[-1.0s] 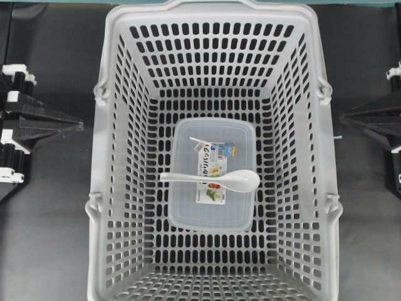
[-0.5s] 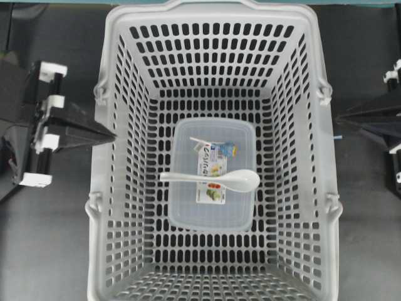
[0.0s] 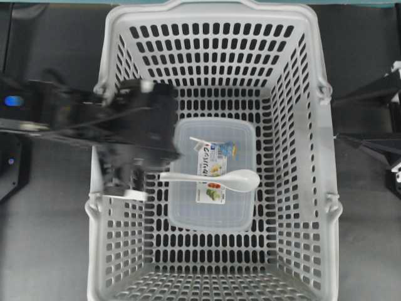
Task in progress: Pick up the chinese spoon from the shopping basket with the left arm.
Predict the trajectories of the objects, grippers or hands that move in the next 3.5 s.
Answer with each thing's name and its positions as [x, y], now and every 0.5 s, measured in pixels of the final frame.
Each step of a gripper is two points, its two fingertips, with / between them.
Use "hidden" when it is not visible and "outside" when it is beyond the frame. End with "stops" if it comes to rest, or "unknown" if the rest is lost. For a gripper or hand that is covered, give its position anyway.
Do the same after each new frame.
white chinese spoon: [219, 180] [219, 180] hidden hidden [232, 173] stops
robot's left gripper: [182, 154]/[181, 158] [217, 150]/[209, 195] [214, 167]/[206, 204] [218, 175]/[216, 185] [221, 160]/[219, 171] stops

